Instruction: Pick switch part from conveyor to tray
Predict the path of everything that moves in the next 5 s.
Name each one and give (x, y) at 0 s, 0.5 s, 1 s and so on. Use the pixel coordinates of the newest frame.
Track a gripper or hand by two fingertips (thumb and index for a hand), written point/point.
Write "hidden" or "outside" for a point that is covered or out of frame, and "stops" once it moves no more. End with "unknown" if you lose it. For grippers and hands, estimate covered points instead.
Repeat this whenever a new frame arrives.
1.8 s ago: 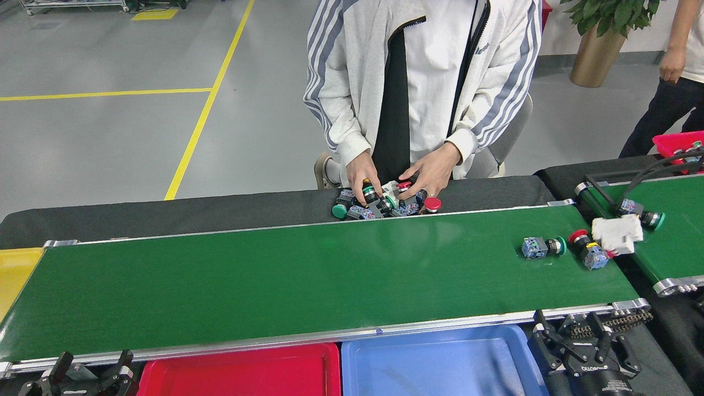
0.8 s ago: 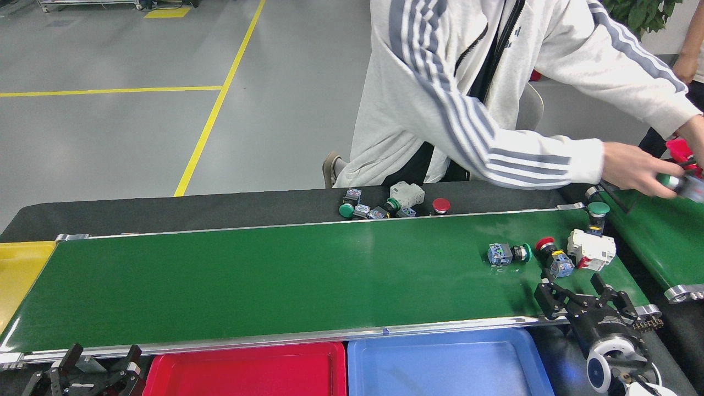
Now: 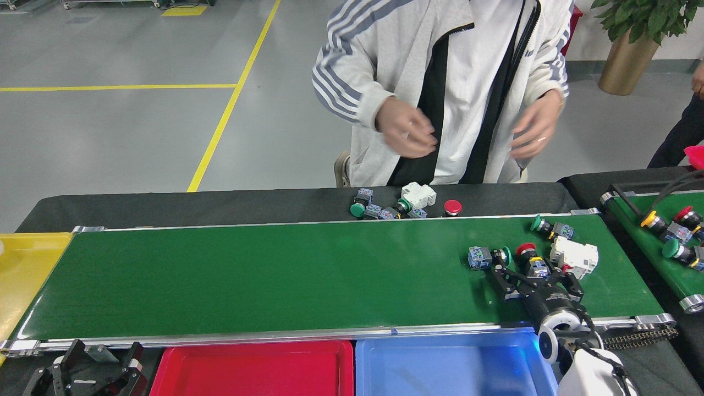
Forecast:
red push-button switch: (532, 262) (491, 258) (434, 261) hidden hidden hidden hidden hidden hidden hidden hidden
green push-button switch: (488, 257) (457, 247) (426, 246) (404, 247) (376, 248) (346, 249) (323, 250) (301, 251) (293, 247) (287, 280) (256, 349)
white circuit breaker: (574, 257) (557, 259) (531, 260) (508, 260) (480, 259) (449, 257) (426, 258) (403, 258) (389, 257) (397, 239) (452, 289)
green push-button switch: (552, 229) (537, 231) (512, 230) (491, 231) (463, 230) (433, 229) (411, 230) (389, 231) (375, 232) (357, 233) (336, 235)
yellow push-button switch: (381, 212) (386, 213) (433, 158) (593, 210) (688, 246) (665, 242) (624, 254) (587, 273) (572, 277) (553, 280) (531, 281)
green push-button switch: (361, 202) (366, 206) (425, 148) hidden hidden (629, 254) (592, 274) (567, 275) (551, 278) (532, 281) (510, 283)
red push-button switch: (693, 220) (695, 257) (661, 273) (637, 286) (607, 289) (574, 284) (549, 285) (524, 286) (506, 289) (486, 290) (462, 293)
red push-button switch: (452, 208) (456, 209) (454, 208) (453, 208) (444, 207) (428, 203) (434, 192) (475, 169) (605, 127) (675, 188) (687, 235)
white circuit breaker: (418, 196) (422, 199) (475, 159) hidden hidden (666, 219) (637, 224) (609, 234) (595, 243) (579, 247) (560, 248)
green push-button switch: (395, 209) (400, 210) (396, 210) (394, 210) (387, 210) (385, 207) (418, 194) (467, 167) (594, 137) (667, 205) (667, 244)
hand on the left: (432, 129)/(436, 142) (376, 200)/(387, 209) (435, 137)/(438, 166) (598, 191)/(591, 214) (560, 206)/(548, 222) (395, 176)/(383, 195) (433, 180)/(425, 203) (470, 150)/(474, 186) (463, 157)/(469, 192) (453, 172)/(460, 200) (457, 172)/(462, 187)
hand on the right: (514, 131)/(513, 144) (417, 185)/(407, 202) (479, 141)/(472, 171) outside outside (430, 168)/(429, 194) (433, 176)/(433, 200) (467, 153)/(473, 171) (589, 128)/(611, 139) outside outside
robot's left gripper: (91, 345)/(144, 349) (92, 343)/(144, 347) (89, 343)/(142, 347) (90, 343)/(143, 347) (97, 343)/(149, 348) (197, 312)/(241, 330) (268, 259)/(304, 280) (276, 249)/(310, 265) (284, 250)/(301, 256) (298, 263)/(300, 263) (246, 360)/outside
robot's right gripper: (542, 259)/(501, 259) (483, 250)/(483, 250) (458, 237)/(458, 238) (331, 351)/outside (481, 291)/(438, 298) (528, 317)/(480, 314) (453, 261)/(409, 265) (421, 261)/(380, 268) (404, 254)/(379, 258) (385, 245)/(384, 245) (454, 262)/(453, 262)

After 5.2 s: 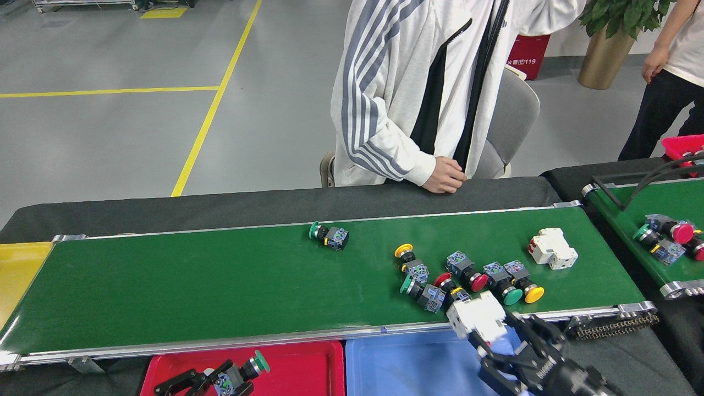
green push-button switch: (242, 374) (252, 392) (250, 392) (250, 390) (248, 390) (238, 392) (242, 392) (247, 392) (248, 394) (250, 393) (255, 392)
white circuit breaker: (476, 318) (489, 387) (488, 384) (486, 383) (487, 380) (477, 375) (476, 376) (489, 382) (490, 384) stops
green push-button switch: (329, 235) (309, 238) (285, 240) (264, 241) (242, 242) (205, 245) (174, 258) (183, 317) (192, 386) stops
yellow push-button switch: (524, 282) (504, 285) (476, 285) (453, 286) (429, 285) (407, 280) (311, 355) (282, 367) (281, 368) (281, 368) (287, 366)
green push-button switch: (503, 284) (482, 287) (454, 287) (431, 288) (408, 286) (387, 282) (289, 373) hidden hidden hidden hidden
red push-button switch: (454, 294) (434, 299) (405, 299) (381, 300) (357, 302) (319, 304) (295, 308) (286, 308) (261, 311) (240, 312) (222, 312)
red push-button switch: (686, 241) (667, 246) (616, 259) (594, 261) (569, 260) (529, 255) (509, 257) (508, 266) (489, 271) (470, 272) (453, 275)
white circuit breaker: (553, 249) (535, 252) (509, 252) (486, 253) (463, 253) (425, 251) (405, 254) (401, 258) (380, 261) (362, 263) (346, 265)
green push-button switch: (659, 244) (611, 270) (587, 270) (564, 271) (540, 270) (500, 265) (480, 268) (476, 276) (456, 281) (435, 281) (417, 284)
hand on the left: (460, 168)/(464, 178) (510, 141)/(515, 147) outside (651, 37)/(648, 52) (507, 130)/(500, 136) outside (542, 123)/(532, 131) (512, 165)/(505, 171) (535, 163)/(529, 168) (525, 166)/(519, 172) (513, 158)/(508, 165)
hand on the right: outside outside outside outside (518, 52)/(523, 58) (494, 49)/(499, 55) outside outside outside outside outside
robot's left gripper: (222, 367)/outside (135, 378)/(184, 383) (160, 311)/(210, 320) (223, 261)/(266, 269) (231, 251)/(271, 255) (206, 251)/(246, 250) (170, 258)/(174, 257) (191, 304)/(209, 314) (189, 354)/(229, 380) (147, 342)/(195, 348) (185, 327)/(231, 342)
robot's right gripper: (492, 315)/(475, 330) (515, 326)/(474, 338) (525, 314)/(478, 314) (484, 295)/(439, 303) (440, 275)/(398, 287) (398, 277)/(397, 277) (315, 324)/(288, 375) (389, 304)/(350, 334) (538, 332)/(487, 329) (497, 283)/(450, 288) (482, 282)/(436, 289)

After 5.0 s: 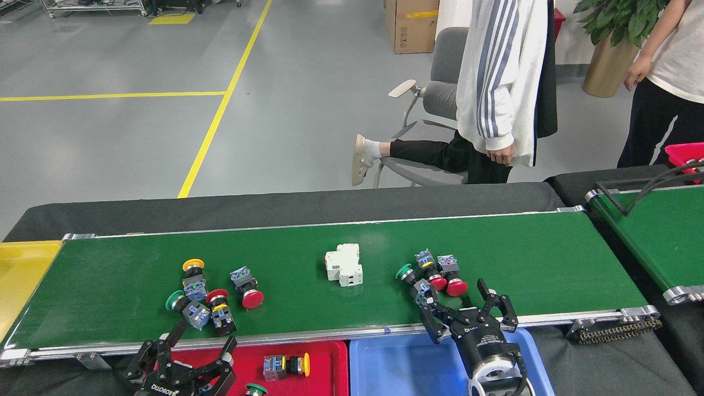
green push-button switch: (255, 392) (258, 392) (269, 389) (256, 391) (240, 393) hidden hidden hidden hidden hidden hidden
white circuit breaker: (494, 387) (499, 389) (508, 392) (502, 389) (500, 388) (496, 388) (490, 386) (484, 382) (484, 383) (486, 383) (490, 385)
green push-button switch: (196, 386) (201, 386) (214, 376) (204, 382) (203, 382) (197, 384) (185, 391) (175, 393) (176, 392) stops
yellow push-button switch: (287, 366) (289, 365) (303, 360) (292, 363) (290, 362) (288, 365) (283, 368) (276, 370) (276, 370) (279, 369) (282, 367)
red push-button switch: (221, 312) (202, 310) (195, 303) (161, 309) (161, 310) (232, 381) (233, 374) (226, 379) (226, 378) (229, 376) (233, 374)
red push-button switch: (452, 275) (450, 269) (447, 269) (394, 279) (264, 388) (256, 394) hidden hidden hidden hidden hidden
white circuit breaker: (344, 265) (326, 265) (321, 264) (286, 266) (264, 267) (236, 271) (202, 278) (167, 284) (146, 284) (128, 280) (155, 291)
green push-button switch: (416, 284) (408, 274) (396, 267) (361, 266) (339, 267) (311, 270) (279, 274) (245, 279) (223, 280) (202, 282) (186, 281)
hand on the left: (512, 157)/(507, 164) (471, 141)/(465, 151) (468, 139)/(464, 147) (427, 144)/(424, 152) (394, 161)/(391, 169) (391, 168)/(391, 176) (392, 171)/(390, 179) (377, 171)/(377, 179) (376, 169)/(375, 178) (378, 170)/(377, 179) (388, 173)/(386, 181)
hand on the right: outside (529, 40)/(535, 45) (561, 45)/(566, 51) (535, 51)/(541, 57) (497, 106)/(504, 117) outside outside outside outside outside outside
robot's left gripper: (189, 327)/(234, 343) (171, 306)/(216, 316) (170, 319)/(215, 331) (151, 317)/(190, 321) (169, 310)/(172, 311) (205, 364)/(243, 395) (117, 371)/(168, 375) (93, 340)/(146, 346) (137, 294)/(182, 297) (108, 292)/(150, 288) (147, 278)/(151, 278)
robot's right gripper: (482, 282)/(436, 289) (468, 274)/(425, 280) (440, 258)/(435, 259) (396, 255)/(395, 255) (295, 327)/(260, 376) (513, 282)/(462, 282) (595, 318)/(541, 314) (586, 315)/(533, 314) (583, 310)/(530, 309) (576, 310)/(524, 310) (569, 311)/(518, 312)

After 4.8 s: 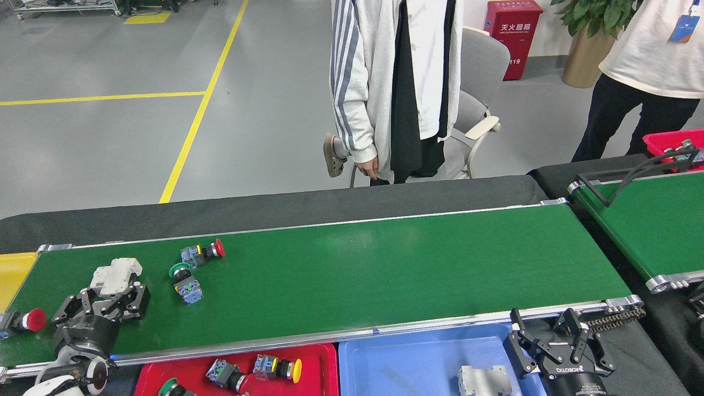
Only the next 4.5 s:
white circuit breaker: (485, 383) (500, 389) (496, 387) (500, 388) (510, 391) stops
green push-button switch: (177, 392) (187, 389) (188, 389) (197, 385) (210, 380) (216, 376) (216, 374) (209, 378) (213, 377) (217, 374)
yellow push-button switch: (277, 369) (293, 363) (290, 364) (293, 363) (303, 360) (308, 358) (308, 358) (302, 359) (305, 358) (309, 358)
red push-button switch: (229, 376) (242, 370) (239, 371) (243, 369) (255, 364) (260, 361) (260, 359) (254, 362) (257, 361) (261, 359)
red push-button switch: hidden (256, 394) (252, 394) (255, 394) (264, 393) (269, 392) (269, 392) (264, 392) (266, 392) (270, 392)
white circuit breaker: (116, 278) (235, 318) (346, 356) (412, 375) (417, 372) (421, 373) (420, 372) (415, 371) (418, 371) (421, 373)
green push-button switch: (186, 284) (185, 274) (155, 279) (137, 278) (131, 270) (119, 265) (100, 263) (91, 271) (172, 308) (239, 359)
hand on the left: (376, 171)/(375, 179) (411, 179)/(408, 186) (395, 175)/(393, 182) (394, 173)/(391, 181) (406, 173)/(403, 181) (410, 169)/(406, 177) (411, 169)/(408, 177) (405, 170)/(402, 179) (414, 172)/(412, 181) (423, 173)/(420, 181)
robot's left gripper: (123, 278)/(128, 278) (235, 311)/(240, 314) (400, 364)/(417, 393) (355, 321)/(396, 359) (118, 324)/(170, 326) (99, 282)/(147, 280) (90, 264)/(133, 257) (95, 270)/(100, 269) (185, 291)/(199, 299) (237, 336)/(269, 375)
robot's right gripper: (569, 310)/(518, 312) (569, 309)/(518, 310) (574, 309)/(523, 310) (586, 306)/(533, 306) (597, 320)/(543, 318) (596, 328)/(542, 326) (593, 327)/(539, 324) (577, 324)/(524, 323) (583, 324)/(530, 322) (586, 324)/(533, 322)

